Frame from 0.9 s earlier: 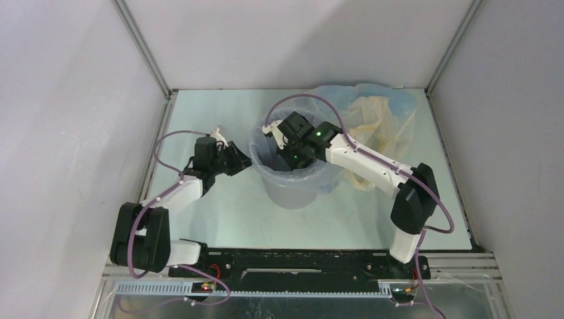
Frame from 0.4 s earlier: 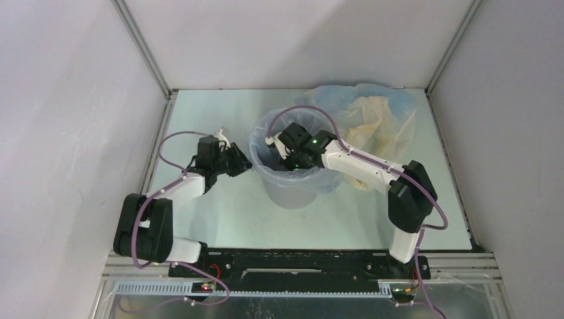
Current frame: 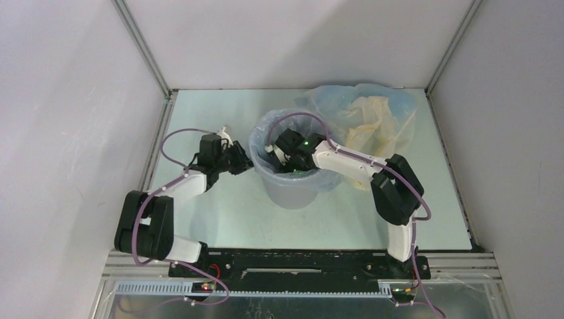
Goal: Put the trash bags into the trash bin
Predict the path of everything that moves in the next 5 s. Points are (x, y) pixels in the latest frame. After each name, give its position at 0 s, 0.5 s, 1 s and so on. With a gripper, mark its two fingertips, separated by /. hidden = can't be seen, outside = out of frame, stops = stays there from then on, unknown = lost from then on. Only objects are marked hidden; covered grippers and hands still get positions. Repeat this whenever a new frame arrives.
robot's left gripper: (257, 164)/(259, 162) (260, 164)/(263, 163) (260, 163)/(262, 162) (260, 159)/(262, 158) (260, 160)/(262, 159) (258, 162)/(261, 161) (258, 162)/(260, 161) (258, 163)/(260, 162) (259, 163)/(261, 162) (244, 163)/(250, 160) (238, 179)/(254, 175)
robot's right gripper: (301, 186)/(301, 186) (303, 195)/(303, 195) (303, 196)/(303, 196) (301, 181)/(301, 181) (294, 159)/(294, 159) (316, 150)/(319, 148) (350, 166)/(360, 166) (335, 174)/(344, 175) (332, 183)/(338, 185) (335, 174)/(348, 174) (326, 201)/(342, 193)

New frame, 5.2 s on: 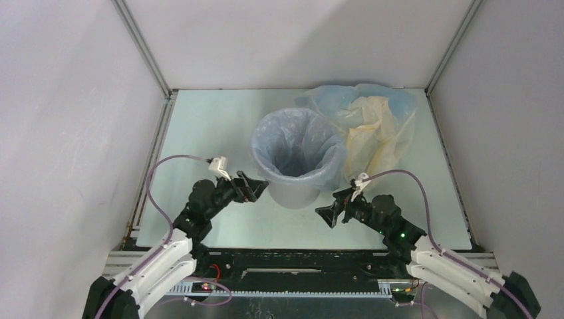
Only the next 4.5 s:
grey trash bin: (296, 159) (295, 145) (294, 140) stops
translucent blue liner bag: (298, 149) (298, 135) (297, 129) stops
robot's left gripper: (250, 181)/(266, 182) (252, 171)/(271, 172) (237, 163)/(257, 162) (202, 166)/(221, 156) (192, 157)/(215, 150) (183, 163)/(205, 155) (178, 159)/(202, 152) (182, 161)/(205, 155) stops
robot's right gripper: (316, 209)/(332, 195) (301, 186)/(320, 174) (320, 163)/(342, 154) (354, 157)/(380, 154) (367, 158)/(393, 157) (373, 158)/(398, 160) stops

